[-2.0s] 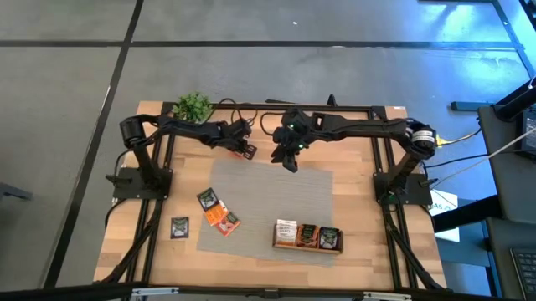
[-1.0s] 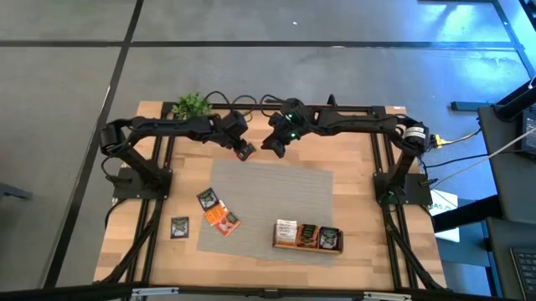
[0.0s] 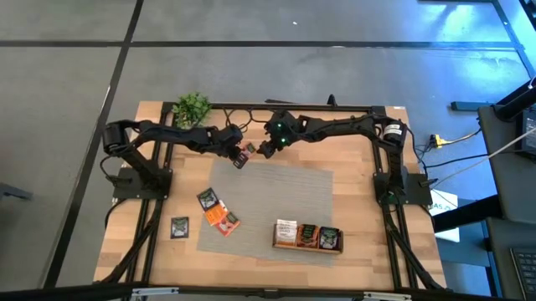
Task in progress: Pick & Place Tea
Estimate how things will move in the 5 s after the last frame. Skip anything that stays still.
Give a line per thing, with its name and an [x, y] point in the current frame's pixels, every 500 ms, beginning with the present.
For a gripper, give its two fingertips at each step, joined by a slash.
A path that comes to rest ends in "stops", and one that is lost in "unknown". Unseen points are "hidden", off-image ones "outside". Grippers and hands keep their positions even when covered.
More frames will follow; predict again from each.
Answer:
red tea packet: [247, 151] [250, 152] [253, 156] [253, 157] [254, 157] [254, 157] [253, 157] [257, 150] [275, 173] [298, 224] hidden
robot's left gripper: [239, 151]/[240, 152] [245, 156]/[245, 156] [249, 160]/[249, 160] [250, 159]/[250, 159] [250, 159]/[250, 159] [250, 158]/[250, 158] [249, 142]/[249, 143] [243, 128]/[243, 128] [248, 139]/[248, 139] [254, 160]/[254, 160] [254, 166]/[255, 167]
robot's right gripper: [257, 152]/[263, 148] [257, 151]/[263, 149] [259, 156]/[265, 154] [257, 161]/[263, 160] [261, 162]/[264, 161] [262, 160]/[263, 160] [261, 155]/[261, 155] [262, 146]/[262, 146] [281, 163]/[281, 163] [304, 223]/[304, 223] [312, 236]/[312, 236]

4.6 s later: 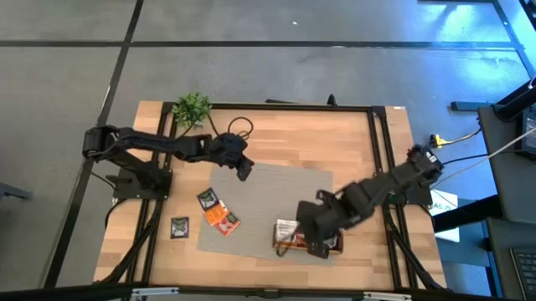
robot's left gripper: [254, 163]/[254, 163] [254, 166]/[254, 166] [254, 165]/[254, 166] [254, 165]/[254, 165] [254, 165]/[254, 165] [246, 177]/[246, 178] [228, 209]/[228, 210] [220, 223]/[220, 224] [221, 228]/[221, 229] [224, 223]/[224, 223] [230, 222]/[230, 222]
robot's right gripper: [309, 230]/[309, 230] [313, 235]/[313, 235] [309, 238]/[309, 238] [310, 241]/[310, 241] [309, 244]/[309, 239] [306, 235]/[307, 228] [279, 220]/[279, 214] [244, 215]/[246, 207] [238, 218]/[243, 211] stops

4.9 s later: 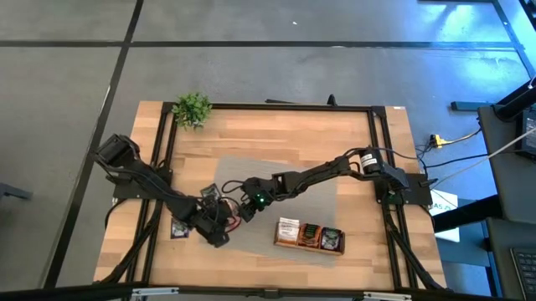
red tea packet: [231, 221] [236, 222] [237, 222] [237, 218] [264, 220] [293, 224] hidden hidden hidden hidden hidden
robot's left gripper: [228, 221]/[228, 222] [233, 225]/[233, 225] [233, 224]/[233, 224] [233, 223]/[234, 224] [238, 209]/[238, 209] [240, 201]/[240, 202] stops
robot's right gripper: [238, 215]/[244, 209] [242, 217]/[248, 211] [244, 218]/[246, 215] [244, 215]/[245, 215] [256, 199]/[256, 199] [307, 234]/[307, 234] [315, 240]/[315, 240] [315, 240]/[315, 240] [315, 242]/[315, 242] [312, 248]/[312, 247] [318, 235]/[320, 228]

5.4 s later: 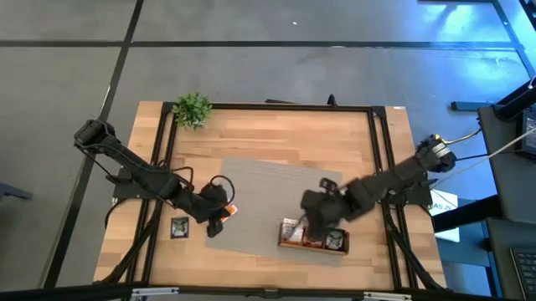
orange and white tea packet: [225, 211] [225, 211] [225, 211] [226, 211] [228, 211] [229, 211] [230, 212] [231, 212] [232, 212] [242, 205] [266, 200]
robot's left gripper: [231, 214]/[232, 215] [210, 219]/[211, 220] [215, 214]/[216, 215] [217, 214]/[217, 215] [219, 214]/[220, 214] [221, 215]/[221, 215] [224, 216]/[224, 216] [224, 216]/[224, 216] [224, 216]/[224, 216] [226, 216]/[226, 216] [241, 224]/[241, 225]
robot's right gripper: [309, 217]/[311, 210] [259, 201]/[260, 195] [250, 200]/[254, 195] [245, 199]/[249, 194] [238, 201]/[241, 195] [234, 204]/[238, 199] [237, 206]/[241, 200] [237, 210]/[240, 206] [238, 208]/[238, 208] [244, 202]/[244, 201] [273, 196]/[273, 195]

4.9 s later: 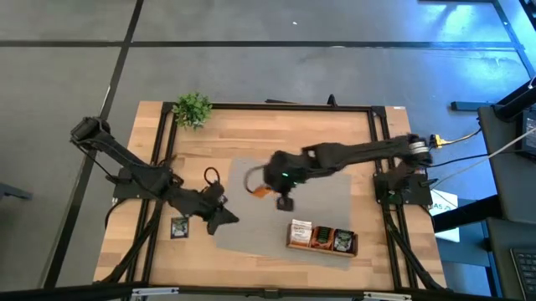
orange and white tea packet: [263, 191] [277, 236] [270, 255] [263, 263] [259, 259] [257, 258] [258, 258] [269, 240] [283, 219] [287, 208] [286, 205]
robot's left gripper: [238, 220]/[238, 220] [253, 220]/[253, 220] [263, 235]/[262, 235] [262, 241]/[258, 243] [258, 248]/[253, 249] [254, 251]/[251, 252] [253, 252]/[252, 252] [254, 249]/[254, 249] [273, 222]/[273, 222] [281, 207]/[281, 207] [280, 206]/[280, 206]
robot's right gripper: [266, 189]/[266, 189] [284, 230]/[284, 229] [277, 250]/[277, 250] [269, 257]/[269, 257] [265, 254]/[265, 254] [264, 252]/[264, 252] [265, 252]/[264, 251] [271, 249]/[265, 244] [304, 235]/[303, 213] [296, 217]/[299, 197] [289, 210]/[290, 199]

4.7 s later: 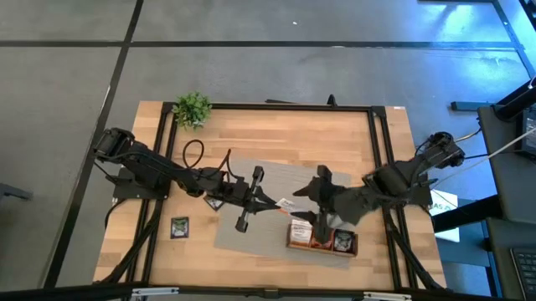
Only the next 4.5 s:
orange and white tea packet: [286, 207] [286, 203] [290, 202] [294, 214] [298, 226] [299, 229] stops
robot's left gripper: [281, 207]/[281, 207] [281, 204]/[281, 204] [280, 201]/[278, 207] [272, 200]/[270, 209] [272, 200]/[270, 209] [271, 201]/[269, 210] [271, 201]/[269, 210] [270, 201]/[268, 210] [263, 204]/[262, 212] [207, 198]/[211, 204]
robot's right gripper: [291, 214]/[294, 195] [290, 206]/[290, 202] [295, 205]/[295, 205] [299, 239]/[299, 239] [304, 237]/[304, 237] [303, 237]/[303, 237] [301, 241]/[301, 240] [302, 246]/[302, 241] [300, 236]/[301, 229] [275, 217]/[275, 210]

